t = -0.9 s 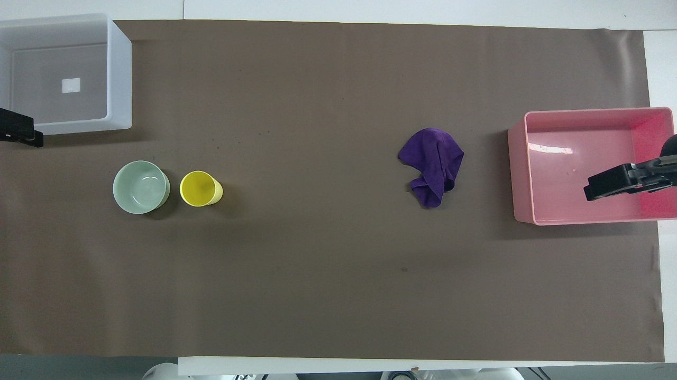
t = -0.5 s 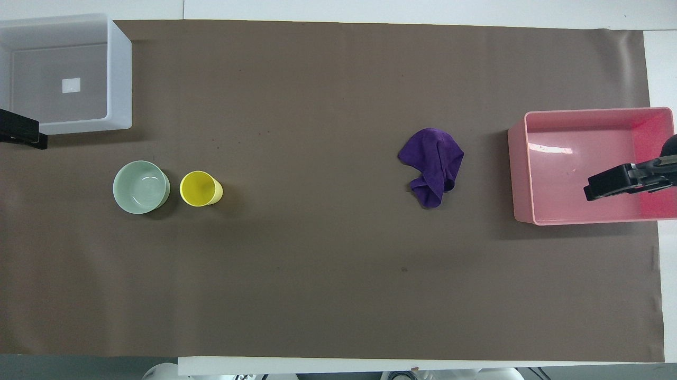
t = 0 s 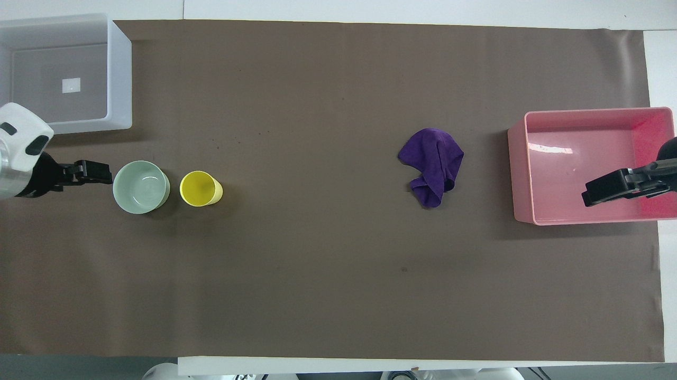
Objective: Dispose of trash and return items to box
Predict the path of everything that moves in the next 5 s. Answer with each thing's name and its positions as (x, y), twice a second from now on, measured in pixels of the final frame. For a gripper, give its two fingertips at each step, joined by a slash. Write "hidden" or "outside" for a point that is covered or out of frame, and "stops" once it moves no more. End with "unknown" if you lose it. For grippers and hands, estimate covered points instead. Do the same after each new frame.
pale green bowl: (141, 187) (141, 187) (136, 183) (93, 130) (63, 80) (75, 76) stops
yellow cup: (201, 189) (201, 189) (201, 189) (201, 189) (201, 189) (201, 189) (201, 189) (201, 189) (201, 189) (199, 168) (102, 108)
purple cloth: (432, 165) (432, 165) (432, 165) (432, 165) (436, 162) (452, 152) (509, 145) (599, 155) (586, 177) (566, 182) (567, 182)
robot's left gripper: (105, 176)/(59, 184) (144, 189)/(108, 196) (131, 189)/(125, 190) (36, 135)/(35, 136) (52, 90)/(51, 90) (62, 76)/(48, 83) (75, 95)/(29, 108) (193, 174)/(150, 176) (192, 196)/(168, 198) (181, 172)/(180, 172) (28, 94)/(27, 95)
robot's right gripper: (645, 191)/(588, 199) (640, 174)/(583, 182) (524, 148)/(481, 161) (465, 146)/(429, 157) (445, 158)/(430, 162) (450, 151)/(446, 152) (520, 137)/(515, 138) (614, 148)/(609, 149) (599, 172)/(594, 173) (603, 169)/(573, 176) (588, 147)/(545, 157)

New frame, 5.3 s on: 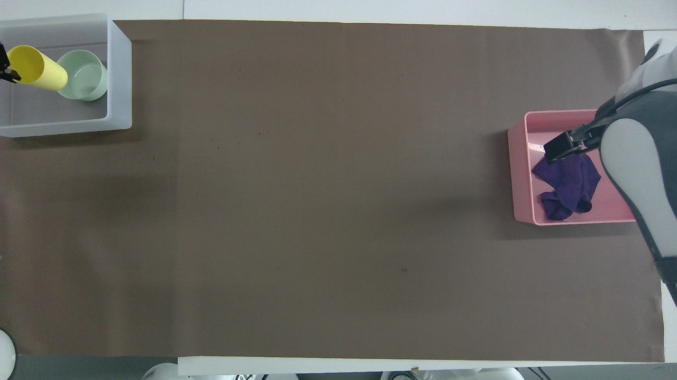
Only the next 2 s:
yellow cup: (36, 68) (66, 71) stops
robot's left gripper: (14, 75)/(13, 76) (51, 73)/(41, 80) (48, 70)/(5, 91) (73, 133)/(21, 149) (26, 125)/outside
robot's right gripper: (599, 148)/(551, 159) (652, 180)/(595, 193) (653, 194)/(597, 207) stops

